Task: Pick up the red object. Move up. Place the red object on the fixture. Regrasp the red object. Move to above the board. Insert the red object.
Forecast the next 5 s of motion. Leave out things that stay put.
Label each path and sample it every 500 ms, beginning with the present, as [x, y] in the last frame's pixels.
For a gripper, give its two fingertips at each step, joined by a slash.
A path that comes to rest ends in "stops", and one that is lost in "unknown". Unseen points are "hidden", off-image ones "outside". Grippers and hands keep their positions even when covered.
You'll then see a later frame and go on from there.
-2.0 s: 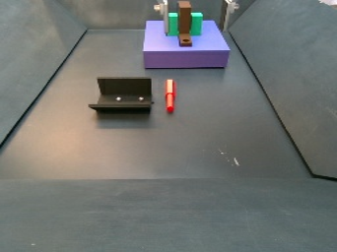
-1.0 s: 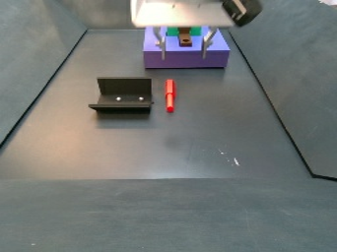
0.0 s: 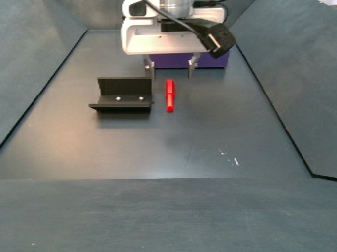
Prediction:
red peg: [170, 95] [170, 95] [170, 95] [174, 96] [178, 94] [181, 92] [180, 90] [183, 70] [167, 67] [146, 61] [132, 61]
gripper: [154, 77]/[187, 76] [154, 82]/[186, 81] [155, 87]/[188, 86] [165, 87]/[179, 86] [169, 85]/[183, 84] [171, 83]/[186, 82] [170, 82]/[185, 81] [171, 63]/[187, 62] [157, 56]/[174, 56] [139, 46]/[156, 47] [125, 44]/[142, 47]

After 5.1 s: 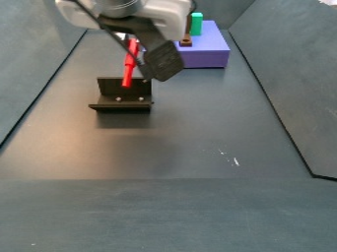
red peg: [130, 62] [127, 67] [124, 72] [121, 78] [123, 81] stops
gripper: [124, 45]/[141, 48] [113, 53]/[130, 56] [109, 56]/[127, 57] [111, 61]/[128, 62] [113, 66]/[130, 67] [114, 66]/[131, 67] [104, 57]/[142, 55] [104, 55]/[140, 50] [96, 57]/[132, 53] [102, 49]/[140, 44] [97, 50]/[135, 48]

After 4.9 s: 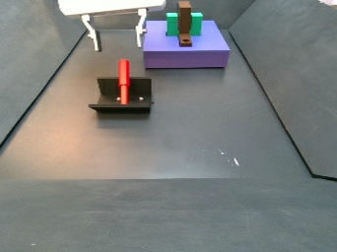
red peg: [124, 81] [124, 81] [124, 81] [124, 81] [124, 81] [124, 81] [124, 81] [124, 80] [129, 80] [127, 54] [117, 3]
gripper: [98, 50]/[137, 47] [92, 46]/[132, 47] [89, 51]/[129, 55] [97, 63]/[136, 66] [102, 72]/[140, 74] [105, 76]/[142, 76] [116, 76]/[133, 76] [115, 75]/[132, 75] [119, 73]/[136, 73] [116, 51]/[134, 50] outside

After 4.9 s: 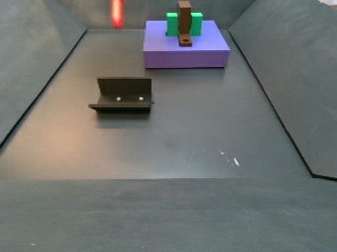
red peg: [117, 3] hidden hidden hidden hidden hidden hidden [183, 13] [185, 15] [187, 18] [188, 19]
gripper: outside outside outside outside outside outside outside [174, 1]/[188, 3] [177, 10]/[191, 11] [180, 13]/[194, 13] [180, 13]/[194, 14]

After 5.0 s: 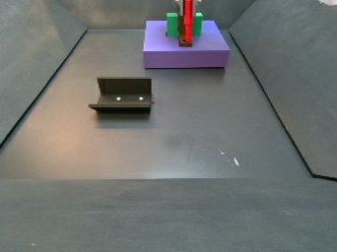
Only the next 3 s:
red peg: [188, 19] [186, 19] [185, 22] [185, 26] [185, 30] [184, 33] [184, 36]
gripper: [180, 13]/[194, 14] [178, 13]/[192, 14] [176, 16]/[190, 16] [177, 20]/[191, 20] [177, 26]/[191, 26] [176, 27]/[189, 27] [176, 31]/[189, 31]

